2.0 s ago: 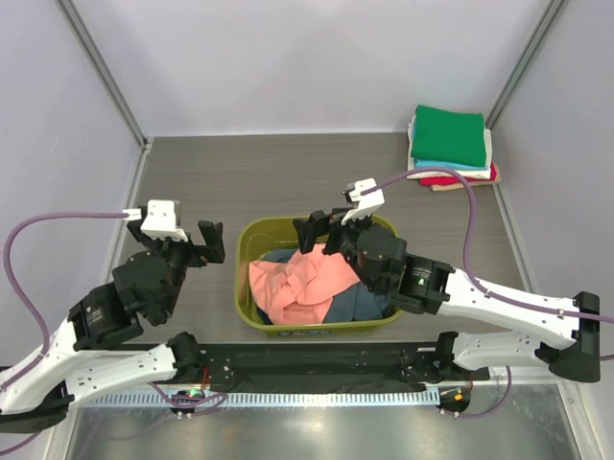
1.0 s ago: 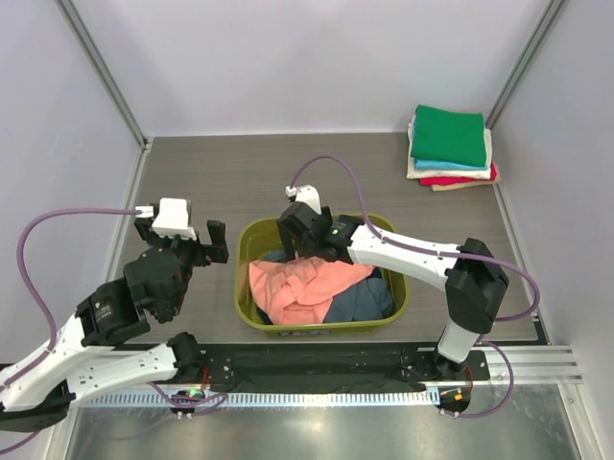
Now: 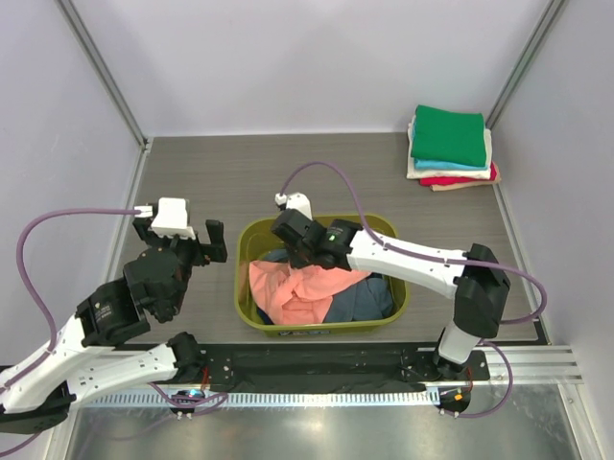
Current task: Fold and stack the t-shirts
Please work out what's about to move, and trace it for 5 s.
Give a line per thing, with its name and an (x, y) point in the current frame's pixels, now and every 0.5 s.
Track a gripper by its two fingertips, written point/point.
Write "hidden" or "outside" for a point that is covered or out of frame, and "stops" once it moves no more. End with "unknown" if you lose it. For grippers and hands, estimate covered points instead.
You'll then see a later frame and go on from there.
salmon pink t-shirt: (302, 285) (305, 269) (314, 250) (370, 217) (471, 180) (454, 214) (437, 248) (431, 257) (418, 268) (403, 268) (401, 268)
olive green plastic bin: (321, 275) (321, 275) (321, 275) (321, 275) (321, 275) (321, 275) (321, 275) (320, 270) (280, 234) (203, 202) (158, 168)
grey-blue t-shirt: (324, 286) (324, 286) (324, 286) (324, 286) (324, 286) (324, 286) (324, 286) (323, 281) (283, 239) (211, 208) (167, 171)
navy blue t-shirt: (309, 295) (309, 295) (309, 295) (309, 295) (309, 295) (309, 295) (309, 295) (308, 291) (272, 253) (215, 226) hidden
robot's left gripper: (179, 218)/(223, 221) (181, 218)/(225, 222) (182, 218)/(226, 222) (183, 218)/(227, 221) (185, 218)/(229, 221) (206, 218)/(248, 226) (225, 229)/(260, 238) (245, 244)/(246, 245) (201, 235)/(203, 235) (146, 242)/(147, 240) (123, 213)/(123, 211)
robot's right gripper: (294, 256)/(296, 255) (303, 209)/(305, 208) (337, 161)/(340, 160) (404, 100)/(408, 100) outside (600, 71)/(604, 73) (480, 147)/(484, 148) (456, 165)/(459, 165) (428, 173)/(430, 173) (375, 193)/(377, 193) (360, 213)/(363, 213)

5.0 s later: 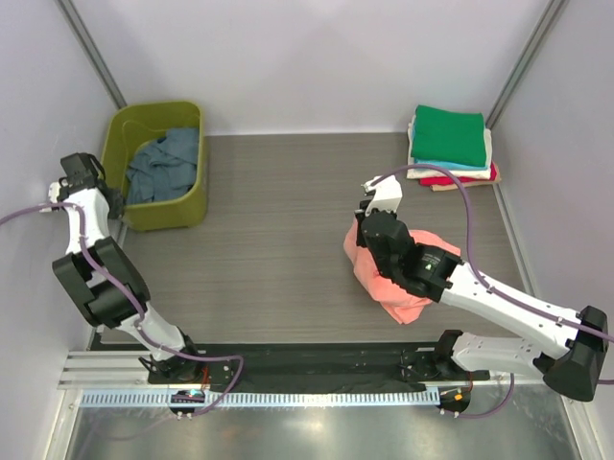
salmon pink t-shirt: (401, 268) (399, 269) (396, 269) (392, 266) (285, 149) (300, 208) (304, 223) stops
robot's left gripper: (121, 210)/(122, 209) (121, 210)/(123, 180) (119, 226)/(132, 192) (163, 236)/(191, 213) (159, 247)/(189, 226) (163, 247)/(193, 227) (182, 249)/(211, 234) (182, 248)/(210, 233) (182, 252)/(212, 238) (178, 257)/(208, 244) (179, 257)/(208, 244)
robot's right gripper: (360, 215)/(362, 215) (353, 225)/(355, 225) (345, 219)/(347, 218) (309, 179)/(311, 178) (362, 89)/(365, 88) (390, 237)/(425, 242) (363, 231)/(396, 234) (303, 207)/(328, 208) (315, 212)/(338, 211) (352, 197)/(369, 199) (351, 205)/(365, 207)

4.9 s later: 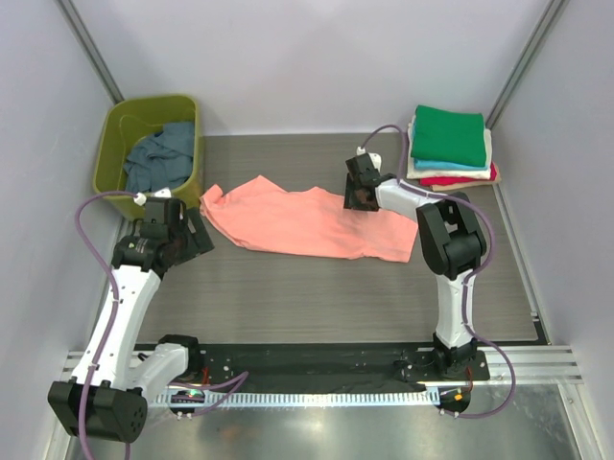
salmon pink t-shirt: (304, 223) (304, 223) (304, 223) (304, 223) (303, 222) (306, 223) (323, 231) (330, 235) stops
robot's right gripper: (351, 206)/(365, 207) (350, 203)/(361, 203) (355, 204)/(355, 204) (354, 204)/(354, 204) (349, 195)/(349, 195) (386, 215)/(386, 215) (409, 241)/(420, 245) (291, 189)/(317, 186) (248, 187)/(270, 177) (241, 191)/(261, 180) (251, 187)/(252, 186)

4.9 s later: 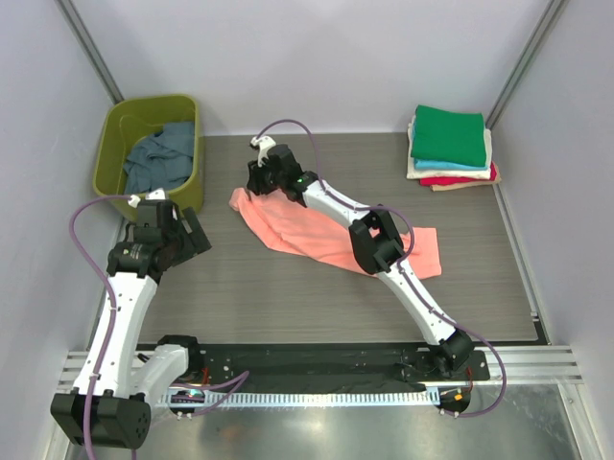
salmon pink t-shirt: (331, 236) (331, 234) (336, 226) (332, 238) (330, 242) (330, 242) (330, 242) (326, 242) (322, 238) (309, 229) (302, 238)
robot's left gripper: (178, 256)/(206, 242) (176, 256)/(204, 242) (177, 256)/(205, 242) (219, 238)/(243, 228) (220, 207)/(240, 194) (227, 203)/(241, 194) (236, 203)/(236, 203) (219, 184)/(219, 184) (195, 179)/(195, 179) (145, 171)/(145, 171) (87, 160)/(87, 160)
robot's right gripper: (248, 187)/(254, 184) (258, 184)/(258, 184) (364, 160)/(364, 160) (402, 238)/(402, 238) (416, 245)/(416, 245) (410, 249)/(410, 249) (409, 250)/(409, 250) (414, 229)/(414, 229) (434, 208)/(434, 208) (481, 187)/(481, 187) (537, 159)/(537, 159)

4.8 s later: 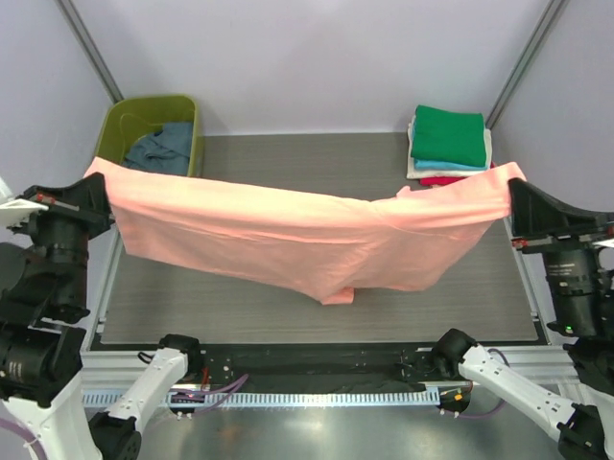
salmon pink t-shirt: (302, 232) (303, 252) (305, 269) (309, 275) (309, 275) (313, 256) (318, 232) stops
robot's left gripper: (99, 169)/(99, 169) (129, 93)/(129, 93) (185, 201)/(213, 189) (206, 209)/(235, 198) (220, 235)/(245, 226) (235, 214)/(259, 206) (240, 181)/(261, 172) (225, 172)/(252, 162) (196, 282)/(220, 266) (195, 306)/(211, 288) (208, 283)/(208, 283)
robot's right gripper: (512, 173)/(512, 173) (471, 75)/(471, 75) (357, 163)/(378, 161) (360, 175)/(381, 177) (358, 210)/(378, 212) (363, 189)/(381, 193) (359, 163)/(377, 169) (351, 160)/(373, 167) (378, 225)/(402, 234) (379, 239)/(403, 248) (386, 271)/(412, 282)

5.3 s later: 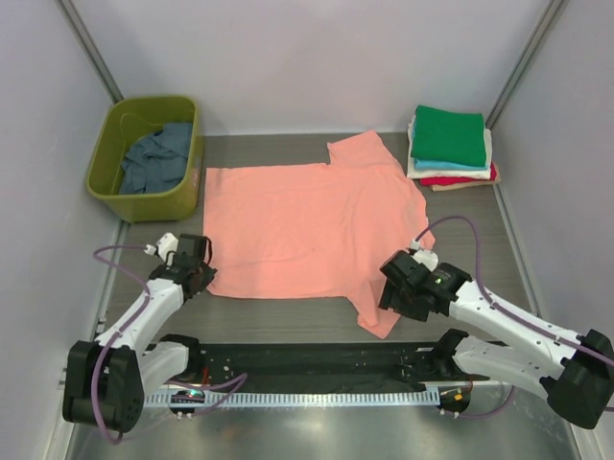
salmon pink t-shirt: (319, 230) (319, 229) (319, 229) (319, 226) (319, 222) (319, 211) (319, 204) stops
robot's left gripper: (206, 277)/(206, 277) (203, 272)/(203, 272) (204, 273)/(204, 273) (204, 275)/(204, 275) (204, 257)/(204, 257) (206, 245)/(206, 245) (205, 236)/(205, 236) (201, 229)/(215, 213) (194, 249)/(210, 229) (200, 266)/(215, 247) (200, 263)/(213, 246)
robot's right gripper: (384, 307)/(406, 314) (379, 333)/(395, 338) (379, 334)/(379, 334) (393, 307)/(393, 307) (401, 250)/(401, 250) (400, 198)/(400, 198) (394, 178)/(394, 178) (384, 154)/(405, 163) (400, 197)/(426, 209) (413, 238)/(434, 250) (416, 237)/(426, 244)

